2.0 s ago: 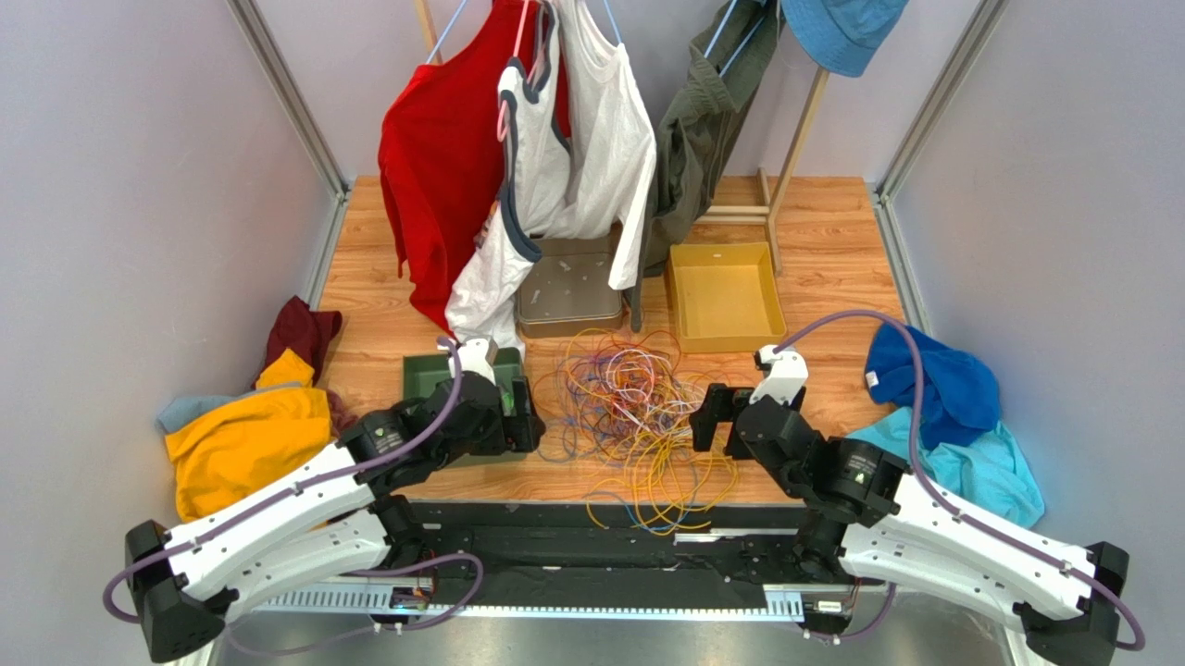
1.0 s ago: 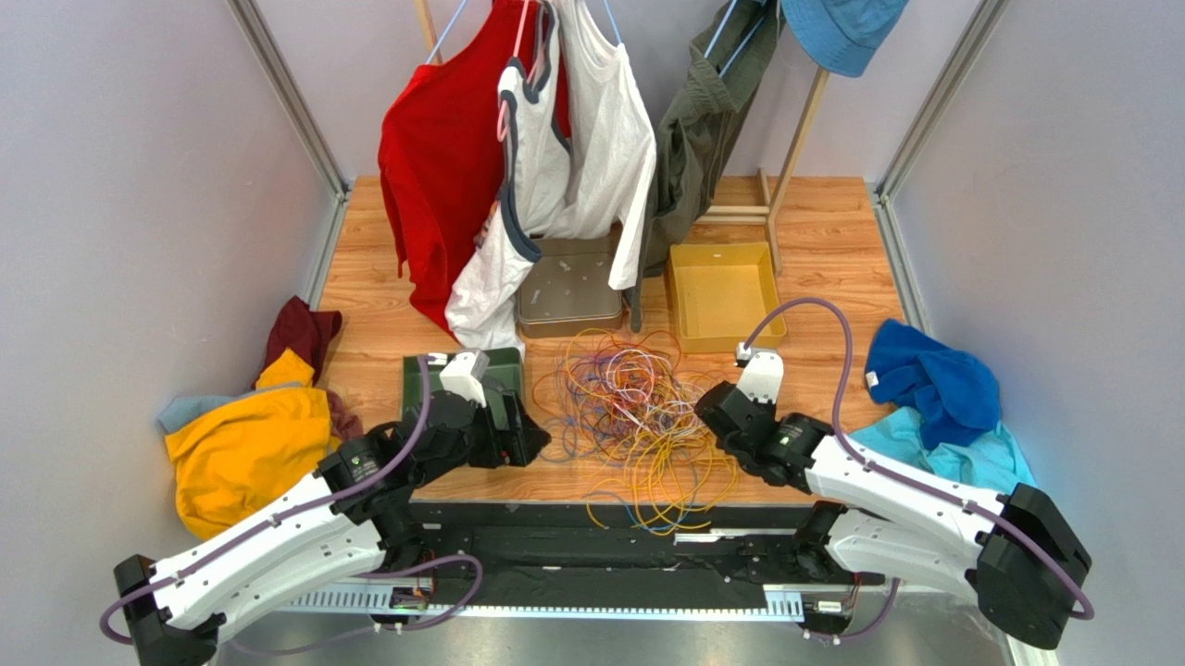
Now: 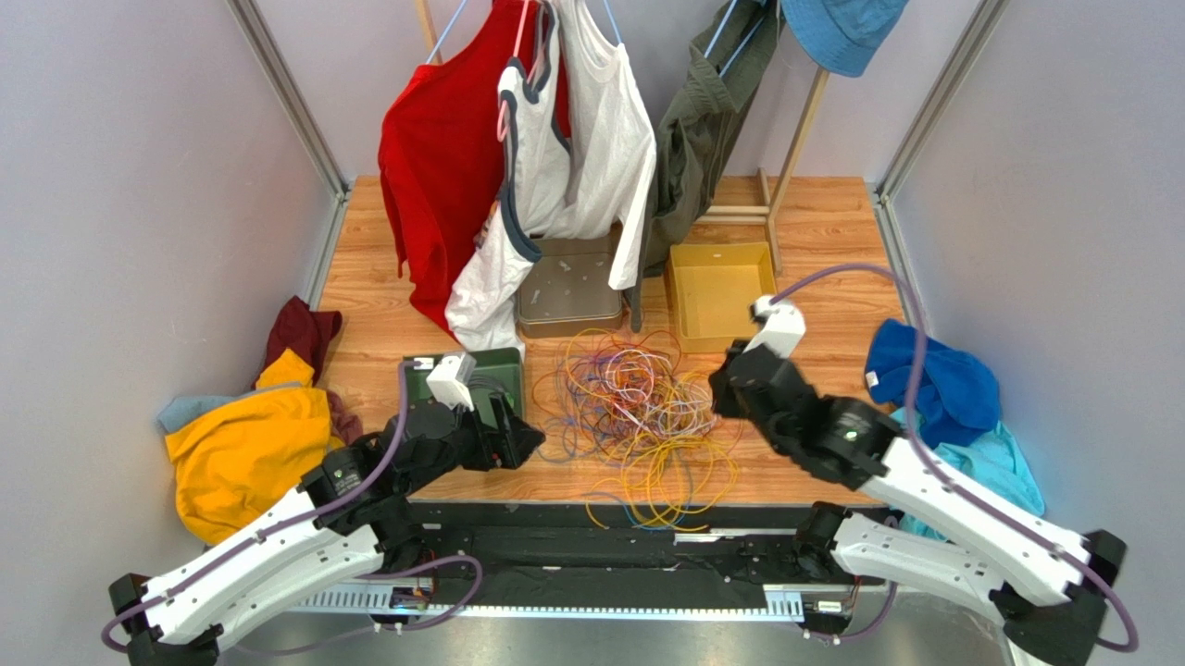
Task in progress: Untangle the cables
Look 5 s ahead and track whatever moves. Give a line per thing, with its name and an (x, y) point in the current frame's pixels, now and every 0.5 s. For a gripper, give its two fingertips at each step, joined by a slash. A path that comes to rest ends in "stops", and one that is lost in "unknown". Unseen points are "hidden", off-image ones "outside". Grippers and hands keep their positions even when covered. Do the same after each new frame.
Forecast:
yellow cable: (670, 455) (695, 341) (711, 284) (682, 326) (685, 341) (669, 352) (607, 313) (538, 227) (530, 207) (623, 262) (700, 231)
yellow cable: (657, 481) (643, 464) (643, 464) (643, 464) (643, 464) (639, 466) (627, 470) stops
orange cable: (626, 383) (652, 392) stops
robot's left gripper: (502, 433)/(542, 434) (503, 421)/(542, 423) (507, 421)/(546, 425) (601, 407)/(629, 443) (644, 390)/(671, 428) (672, 384)/(672, 384) (611, 274)/(611, 274) (552, 167)/(552, 167) (558, 164)/(558, 164) (630, 213)/(630, 213) (733, 186)/(733, 186)
robot's right gripper: (714, 377)/(714, 377) (770, 223)/(770, 223) (799, 127)/(799, 127) (729, 194)/(729, 194) (740, 215)/(740, 215) (732, 245)/(732, 245) (717, 336)/(757, 334) (676, 386)/(710, 382) (629, 427)/(658, 415) (672, 437)/(694, 430) (732, 407)/(758, 413)

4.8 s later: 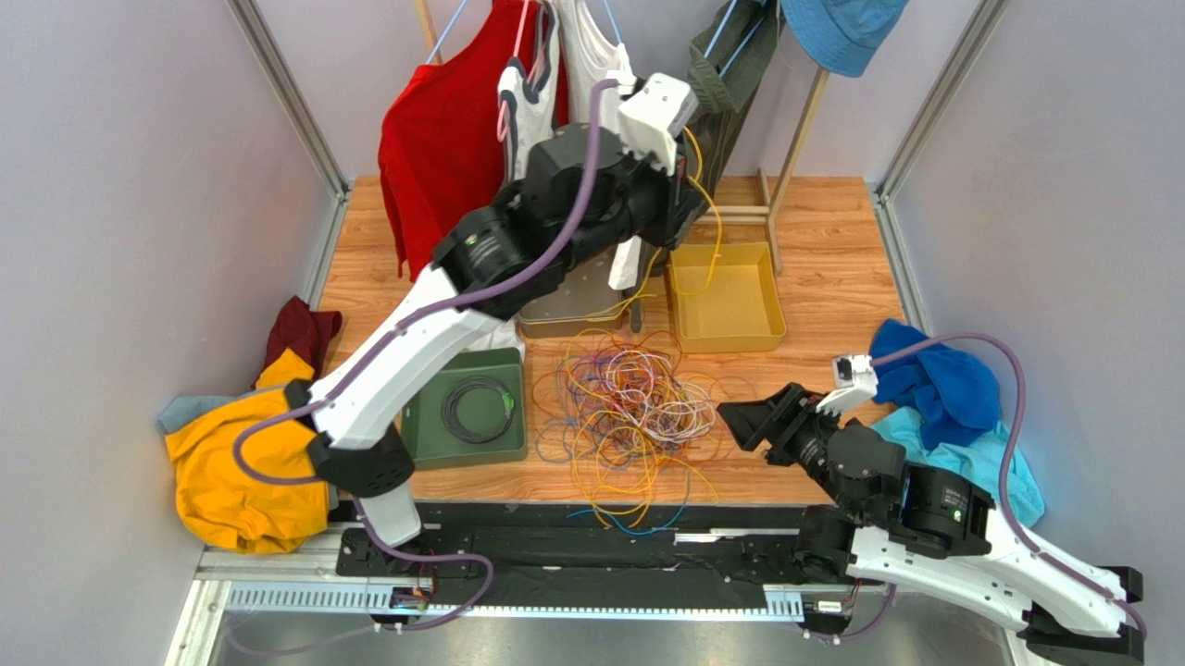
yellow cable: (670, 253) (736, 204) (734, 236) (742, 216) (751, 199) (752, 213) (742, 251) (729, 292) (722, 305) stops
robot's left gripper: (702, 192)/(702, 192) (757, 158)/(757, 158) (754, 188)/(754, 188) (754, 217)/(754, 217) (781, 125)/(781, 125) (775, 147)/(775, 147) (771, 187)/(771, 187) (743, 228)/(767, 235) (715, 237)/(748, 250) (559, 407)/(594, 416) (559, 453)/(588, 461)
robot's right gripper: (721, 407)/(746, 412) (758, 407)/(779, 415) (756, 411)/(778, 419) (748, 414)/(771, 421) (750, 414)/(773, 421) (755, 415)/(778, 423) (758, 414)/(782, 421) (760, 412)/(784, 420) (758, 411)/(783, 420) (654, 442)/(685, 437) (621, 450)/(651, 441)

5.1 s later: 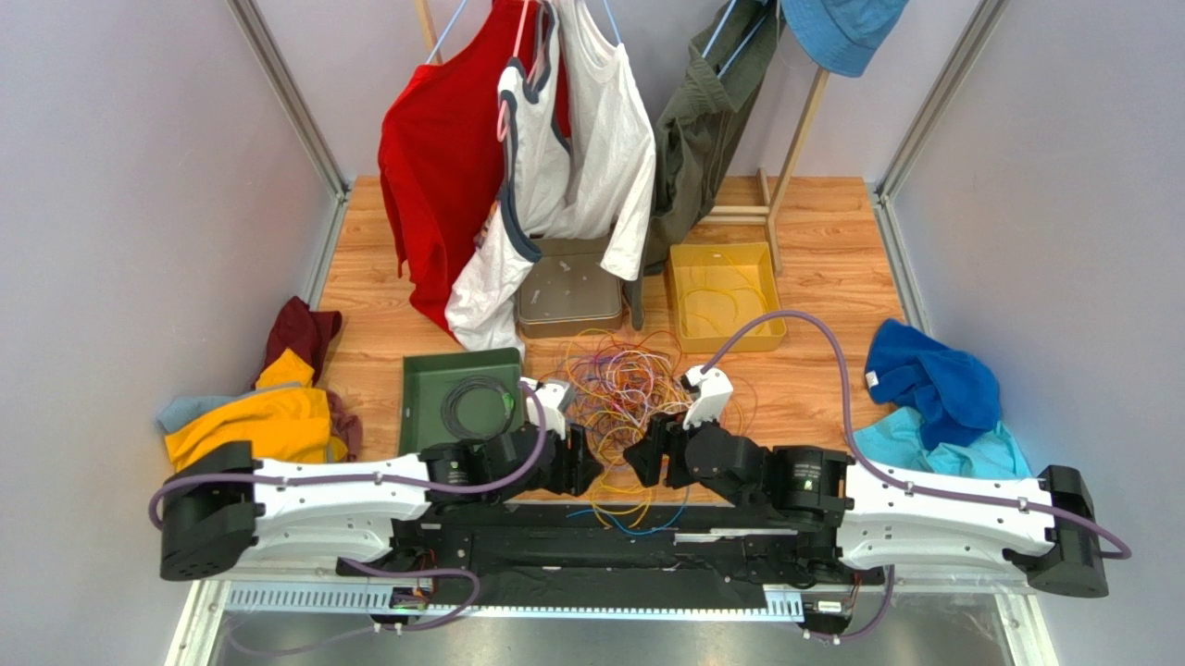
yellow cable: (620, 474) (620, 474) (577, 347) (583, 335) (581, 338) (571, 339) (618, 331) (712, 316) (734, 292) (725, 274) (701, 265)
robot's left gripper: (579, 457)/(602, 465) (598, 453)/(598, 453) (504, 302)/(504, 302) (554, 284)/(554, 284) (561, 291)/(561, 291) (552, 296)/(552, 296) (525, 363)/(548, 373) (518, 395)/(555, 407) (527, 437)/(555, 446) (540, 448)/(567, 457) (548, 460)/(575, 468)
robot's right gripper: (627, 452)/(657, 444) (642, 447)/(672, 440) (656, 443)/(685, 436) (612, 450)/(641, 432) (554, 460)/(580, 437) (546, 435)/(548, 433) (655, 336)/(655, 336) (743, 261)/(743, 261) (758, 188)/(758, 188) (770, 165)/(770, 165) (747, 167)/(747, 167)

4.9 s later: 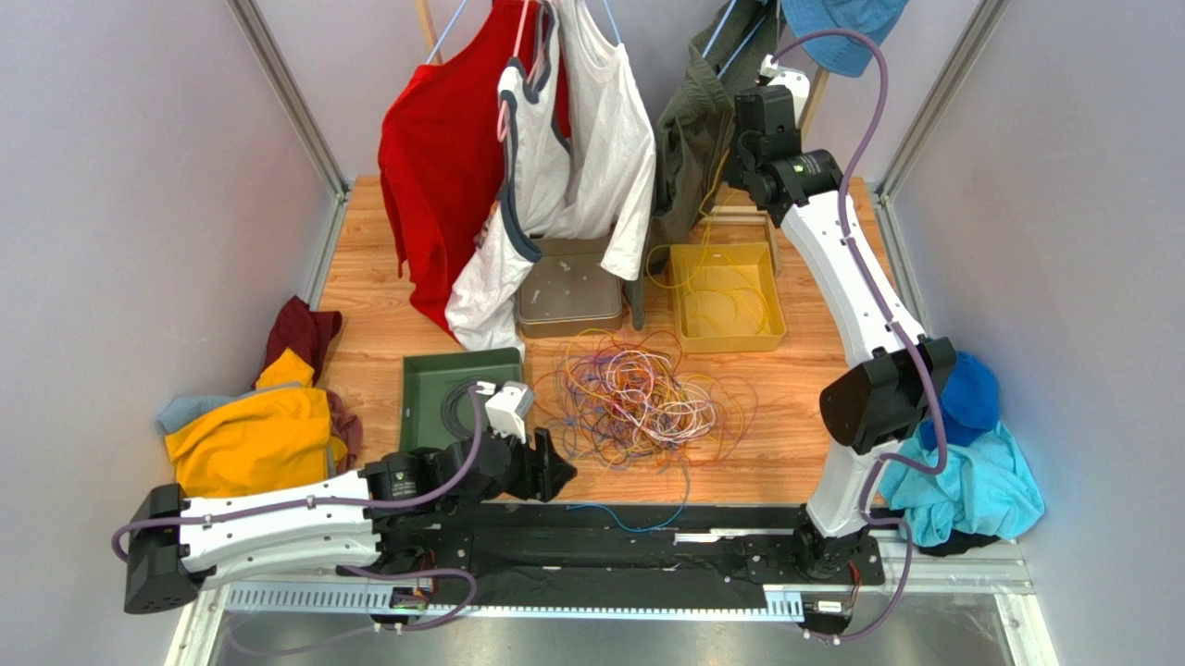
yellow cable: (700, 263) (709, 283) (720, 296) stops
robot's left gripper: (548, 460)/(575, 468) (554, 461)/(580, 469) (557, 464)/(583, 472) (560, 468)/(585, 475) (561, 471)/(586, 479) (574, 477)/(598, 485) (579, 474)/(602, 482) (553, 448)/(576, 455) (539, 448)/(563, 454) (539, 452)/(563, 457) (534, 443)/(557, 448)
robot's right gripper: (749, 166)/(749, 166) (762, 201)/(762, 201) (787, 219)/(787, 219) (792, 201)/(792, 201) (741, 253)/(758, 258) (754, 263)/(782, 268) (768, 283)/(793, 288) (670, 384)/(691, 384) (622, 406)/(642, 402) (623, 412)/(628, 411) (633, 341)/(633, 341)

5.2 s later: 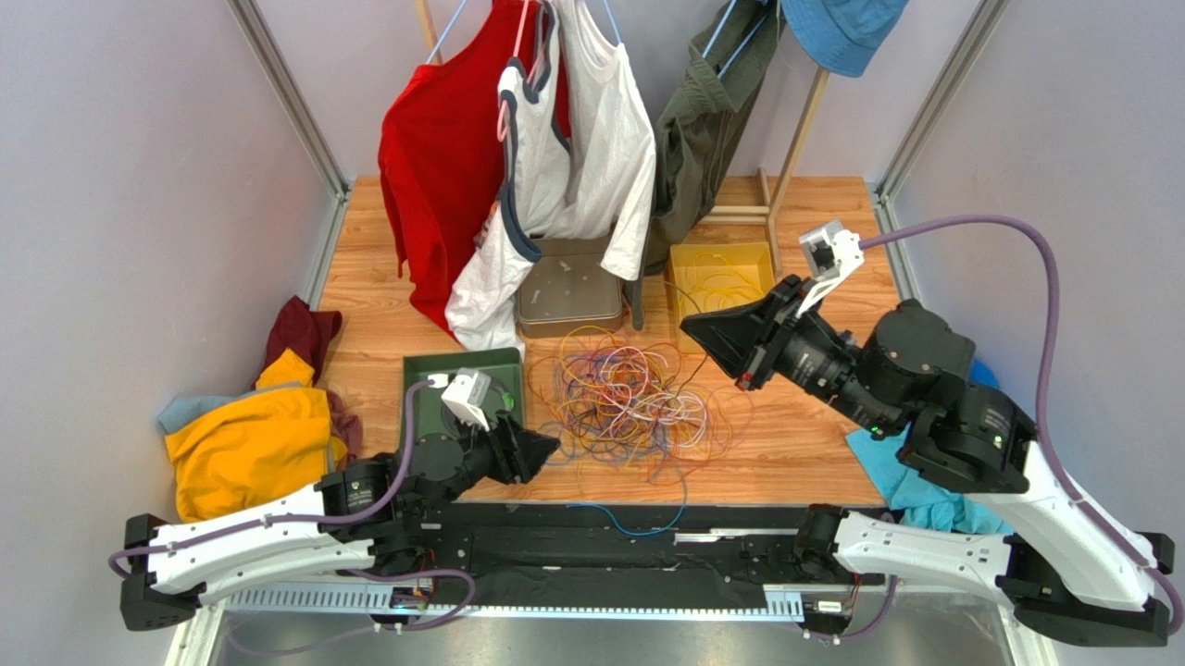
tangle of coloured cables: (628, 401) (627, 402) (623, 405) (621, 409) (620, 411) (619, 412) (641, 460) (643, 470) stops
white cable: (644, 396) (644, 396) (639, 396) (635, 399) (634, 395) (640, 347) (672, 426) (665, 432) (663, 441) (663, 457) (654, 447)
orange cable: (648, 400) (648, 400) (645, 406) (644, 418) (644, 419) (644, 393) (669, 448) (670, 459) (670, 463) (668, 467) (653, 457)
robot's left gripper: (537, 433)/(559, 438) (571, 424)/(592, 438) (543, 417)/(569, 426) (523, 427)/(550, 433) (520, 432)/(545, 437) (522, 416)/(547, 425) (523, 368)/(549, 388) (615, 390)/(639, 418) (647, 391)/(666, 421) (674, 406)/(674, 406) (605, 309)/(605, 309)
robot's right gripper: (681, 320)/(681, 320) (691, 345)/(691, 345) (676, 418)/(688, 415) (603, 422)/(640, 405) (622, 426)/(624, 425) (658, 341)/(658, 341) (688, 412)/(688, 412) (681, 427)/(681, 427) (683, 434)/(683, 434) (677, 438)/(677, 438) (680, 448)/(702, 429)

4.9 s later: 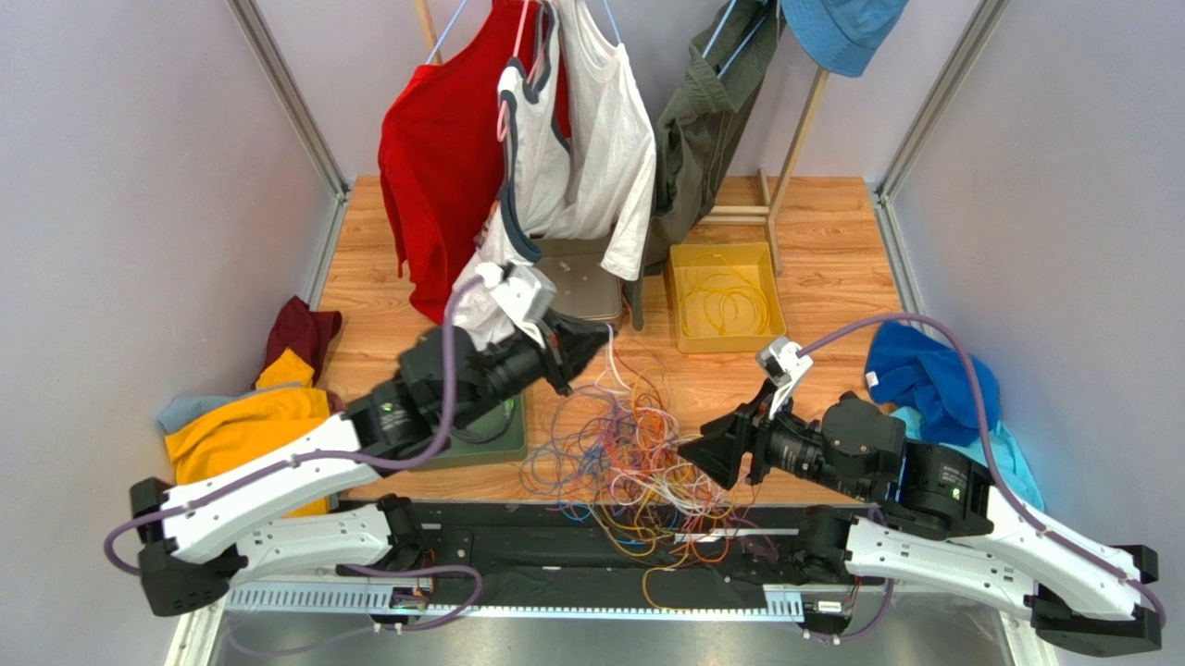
white cable: (659, 453) (613, 398) (584, 369) (598, 380) (610, 382) (645, 390) (663, 443) (661, 448) (658, 446) (662, 441) (685, 426)
orange cable: (654, 457) (648, 460) (644, 453) (641, 456) (644, 422) (654, 343) (660, 380) (658, 405) (621, 383) (640, 417) (652, 466)
robot's left gripper: (616, 328)/(616, 328) (547, 192)/(547, 192) (524, 144)/(524, 144) (551, 161)/(551, 161) (525, 206)/(525, 206) (524, 335)/(567, 365) (553, 367)/(577, 409) (577, 372)/(602, 416) (614, 384)/(636, 425) (613, 397)/(613, 397) (531, 442)/(531, 442)
robot's right gripper: (679, 448)/(700, 429) (672, 445)/(694, 427) (617, 423)/(646, 398) (584, 386)/(614, 360) (596, 337)/(596, 337) (702, 192)/(702, 192) (623, 299)/(623, 299) (624, 309)/(624, 309) (623, 318)/(623, 318) (652, 315)/(652, 315) (733, 278)/(733, 278)

